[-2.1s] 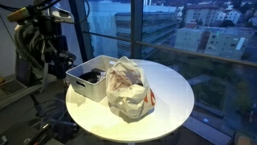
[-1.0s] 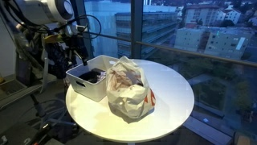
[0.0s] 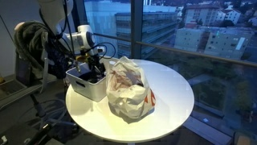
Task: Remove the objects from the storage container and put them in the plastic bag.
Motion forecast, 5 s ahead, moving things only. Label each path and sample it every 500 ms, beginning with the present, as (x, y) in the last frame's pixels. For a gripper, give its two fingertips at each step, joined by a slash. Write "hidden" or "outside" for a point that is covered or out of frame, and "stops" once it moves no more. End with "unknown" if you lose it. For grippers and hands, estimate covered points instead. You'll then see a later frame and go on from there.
black bowl: (89, 78) (89, 78) (89, 78) (92, 71) (95, 64) (102, 54) (111, 50) (114, 63) (125, 77) (125, 102) (126, 103)
white plastic bag: (130, 89) (130, 89) (130, 89) (130, 89) (130, 89) (130, 89) (130, 89) (130, 89) (130, 91) (128, 95) (128, 95)
gripper: (103, 76)/(95, 75) (98, 82)/(91, 79) (96, 84)/(93, 83) (94, 82)/(93, 81) (98, 70)/(97, 70) (106, 48)/(105, 49) (113, 33)/(113, 34) (114, 52)/(114, 53) (126, 67)/(126, 68) (128, 65)/(129, 68) (107, 56)/(107, 58)

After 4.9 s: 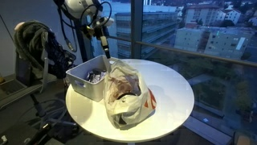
black rectangular block: (98, 72) (98, 72) (98, 72) (98, 72) (98, 72) (98, 72) (97, 70) (92, 61) (94, 59) (97, 67) (97, 73)
gripper: (109, 56)/(109, 58) (104, 63)/(100, 63) (104, 67)/(101, 64) (106, 71)/(106, 66) (102, 73)/(105, 68) (100, 76)/(105, 71) (98, 73)/(101, 70) (93, 64)/(96, 63) (97, 60)/(100, 62) (101, 70)/(104, 72) (101, 77)/(102, 79)

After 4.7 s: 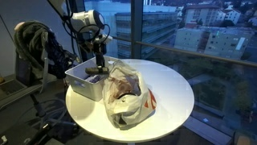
black rectangular block: (97, 71) (98, 75) (113, 75) hidden hidden hidden hidden hidden hidden hidden hidden
purple checkered cloth: (96, 79) (96, 79) (96, 79) (96, 79) (96, 79) (96, 79) (95, 80) (94, 78) (91, 74) (89, 64) (85, 54)
gripper: (102, 74)/(103, 75) (102, 78)/(103, 81) (120, 74)/(119, 79) (124, 70)/(123, 78) (102, 69)/(100, 71) (98, 76)/(95, 74) (102, 87)/(100, 84) (95, 87)/(95, 85) (90, 72)/(90, 72) (83, 51)/(83, 50) (78, 30)/(78, 30)

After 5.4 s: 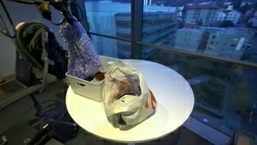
purple checkered cloth: (80, 51) (95, 36) (94, 35) (100, 36) (109, 38) (117, 40) (117, 31) (125, 41) (123, 54) (121, 64) (121, 70)
gripper: (72, 23)/(71, 23) (83, 3)/(82, 2) outside outside outside outside outside outside (123, 6)/(123, 5) (111, 37)/(111, 36) (115, 57)/(115, 57)

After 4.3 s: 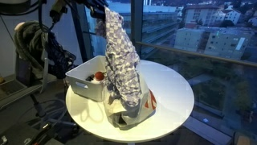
purple checkered cloth: (121, 61) (121, 67) (121, 73) (120, 78) (119, 83) (120, 89) (120, 91) stops
gripper: (115, 20)/(115, 19) (112, 52)/(112, 51) (117, 53)/(117, 53) (117, 46)/(117, 45) (117, 57)/(117, 57) (122, 75)/(122, 74) (117, 82)/(117, 81) (123, 78)/(124, 77) (125, 89)/(126, 88) (131, 92)/(131, 92) (127, 92)/(127, 88)

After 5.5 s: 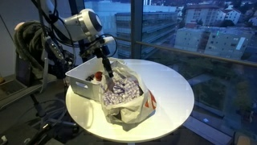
red, white and green plush toy: (99, 78) (99, 78) (99, 78) (99, 78) (99, 75) (98, 72) (97, 69) (96, 63) (92, 64) (90, 69) (110, 78)
gripper: (113, 77)/(112, 74) (93, 60)/(90, 57) (96, 61)/(92, 58) (102, 72)/(99, 68) (103, 79)/(100, 74) (102, 77)/(101, 75) (98, 69)/(97, 68) (96, 60)/(96, 60) (88, 59)/(89, 58) (87, 67)/(89, 66) (108, 75)/(109, 73)

